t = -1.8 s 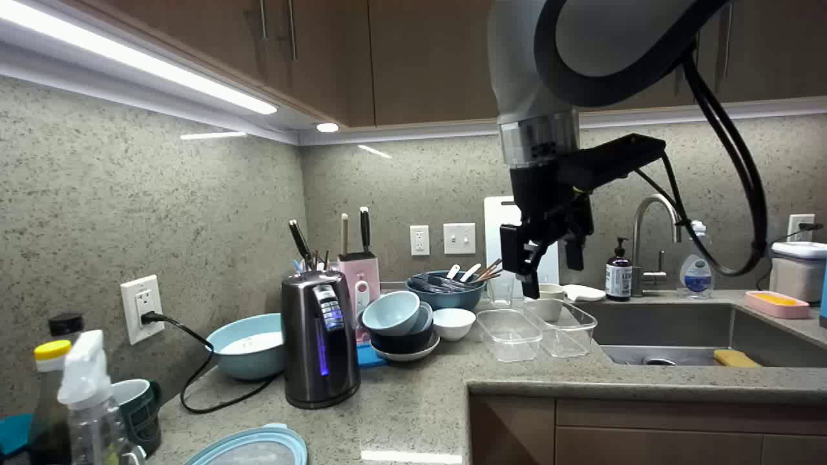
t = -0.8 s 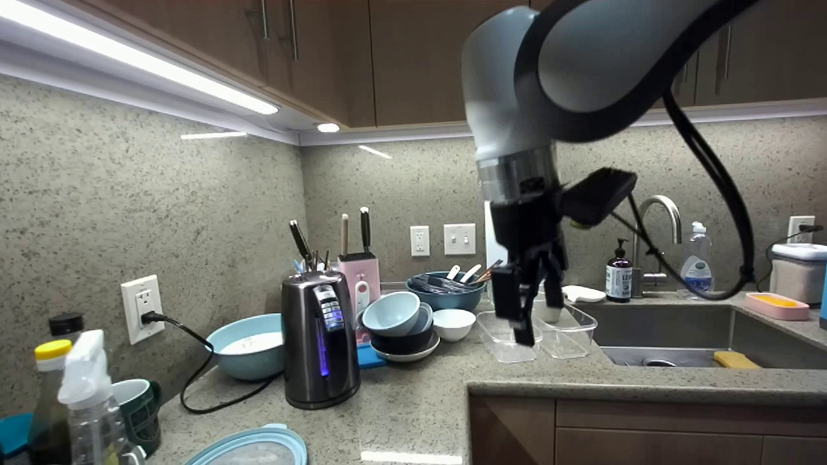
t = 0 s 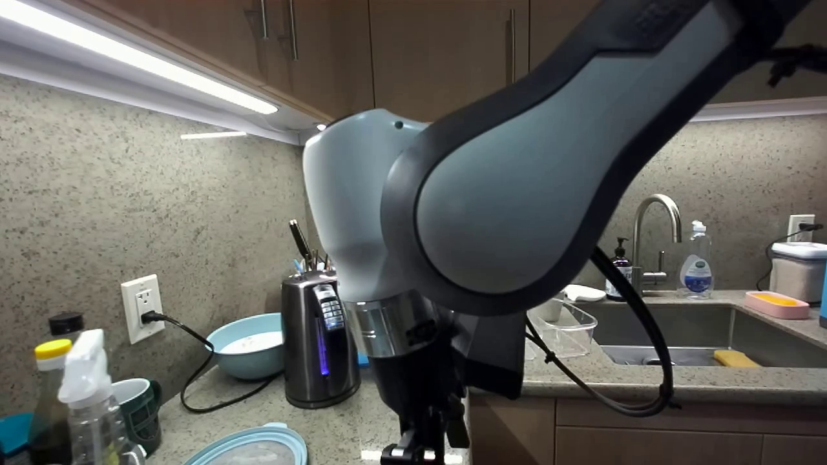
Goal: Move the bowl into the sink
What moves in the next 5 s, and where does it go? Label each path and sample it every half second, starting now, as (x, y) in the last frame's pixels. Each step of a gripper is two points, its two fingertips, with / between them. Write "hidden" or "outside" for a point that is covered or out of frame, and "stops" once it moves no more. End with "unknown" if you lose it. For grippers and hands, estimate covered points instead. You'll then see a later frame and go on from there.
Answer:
gripper: (459, 448)/outside (422, 445)/outside outside outside outside outside outside outside outside outside (384, 452)/(377, 457)

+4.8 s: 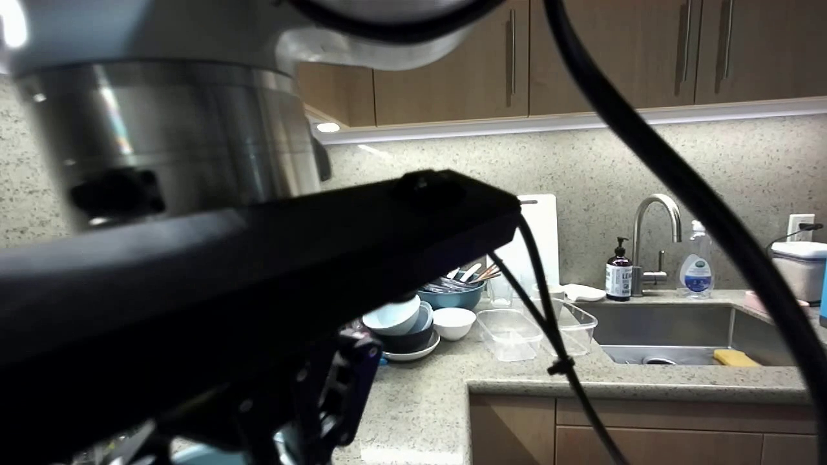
light blue bowl: (200, 459) (339, 439) (478, 419) (504, 306) (513, 180) (510, 198) (504, 238) (515, 276) (552, 267) (635, 217) (686, 198)
gripper: outside (506, 422)/(499, 425) (595, 409)/(588, 411) (515, 287)/(510, 287) (568, 176)/(564, 175) (586, 161)/(582, 159) (564, 224)/(560, 222) (579, 331)/(575, 328) (590, 292)/(587, 289) (692, 228)/(689, 226) (713, 220)/(711, 219)

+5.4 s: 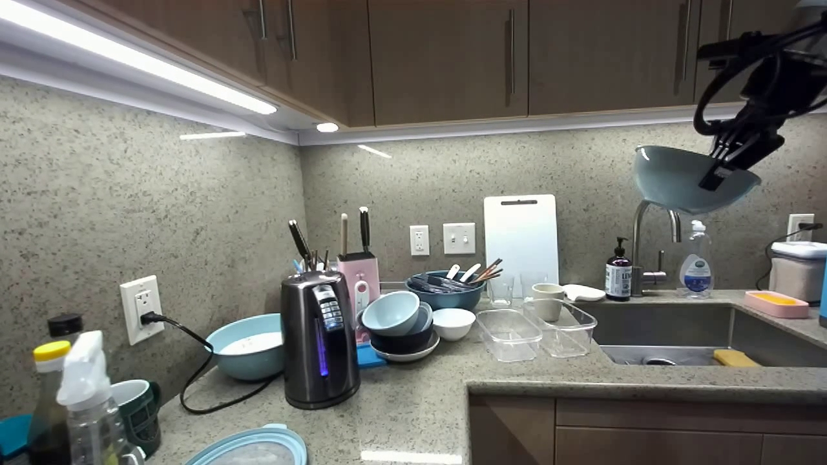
light blue bowl: (694, 180) (678, 165) (686, 190) (696, 218) (694, 223) (693, 263) (680, 285) (674, 290) (647, 312) (640, 326) (642, 343)
gripper: (706, 191)/(705, 190) (680, 169)/(680, 169) (688, 187)/(688, 186) (694, 217)/(694, 217) (690, 222)/(690, 222) (687, 263)/(687, 263) (673, 288)/(674, 288) (668, 292)/(669, 292) (638, 318)/(639, 317) (639, 330)/(639, 329) (645, 341)/(645, 339)

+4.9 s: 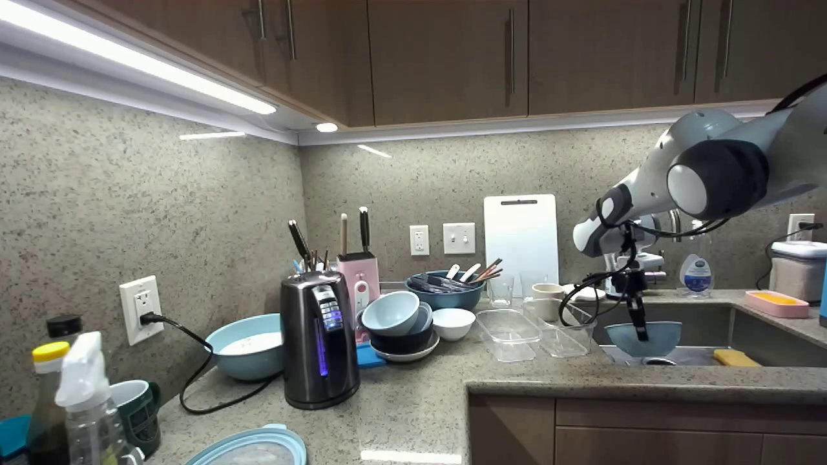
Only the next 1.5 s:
light blue bowl: (643, 340) (639, 353) (636, 362) (637, 362)
gripper: (645, 341)/(645, 340) (641, 326)/(641, 321) (637, 291)/(637, 281) (632, 260)/(631, 251)

